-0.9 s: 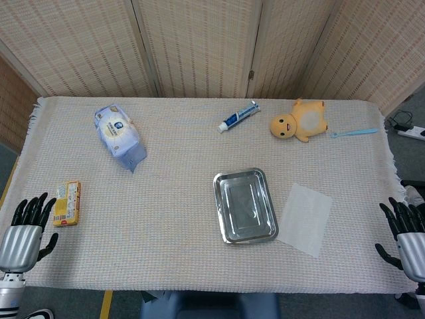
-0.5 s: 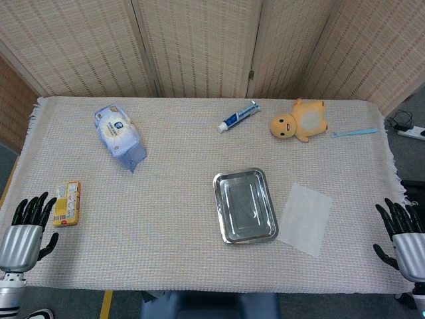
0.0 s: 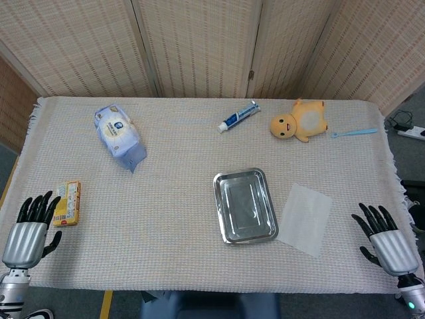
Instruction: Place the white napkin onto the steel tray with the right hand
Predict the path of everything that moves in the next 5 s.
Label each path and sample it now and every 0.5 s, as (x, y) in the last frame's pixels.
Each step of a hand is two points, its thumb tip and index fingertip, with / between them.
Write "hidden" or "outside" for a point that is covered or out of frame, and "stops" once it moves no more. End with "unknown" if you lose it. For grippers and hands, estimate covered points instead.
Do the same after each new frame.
left hand: (60, 232)/(60, 197) (56, 231)/(55, 196) (54, 230)/(53, 195) (53, 230)/(51, 195) (52, 230)/(50, 195) (52, 230)/(51, 195) (51, 229)/(49, 194) (48, 229)/(46, 194) stops
right hand: (361, 247)/(352, 215) (345, 243)/(333, 220) (332, 239)/(321, 220) (326, 235)/(316, 219) (325, 233)/(315, 219) (329, 235)/(313, 214) (324, 230)/(308, 213) (319, 228)/(305, 214) (319, 229)/(309, 219) (320, 227)/(313, 219) (323, 218)/(317, 208)

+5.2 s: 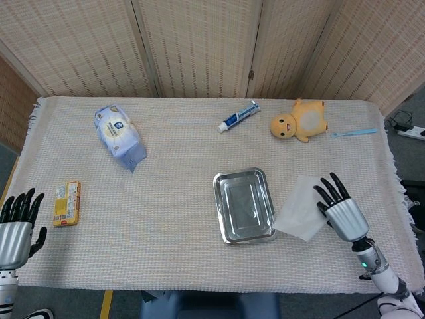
white napkin: (303, 207) (272, 207) (262, 211) (254, 207) (252, 203) (253, 199) (249, 200) (247, 203) (249, 206) stops
right hand: (324, 214)/(318, 204) (289, 207)/(282, 201) (274, 207)/(267, 203) (262, 204)/(255, 200) (258, 202)/(252, 197) (259, 199)/(253, 193) (255, 200)/(246, 193) (252, 200)/(234, 189) (256, 203)/(238, 193) (258, 204)/(240, 194) (279, 199)/(258, 184)

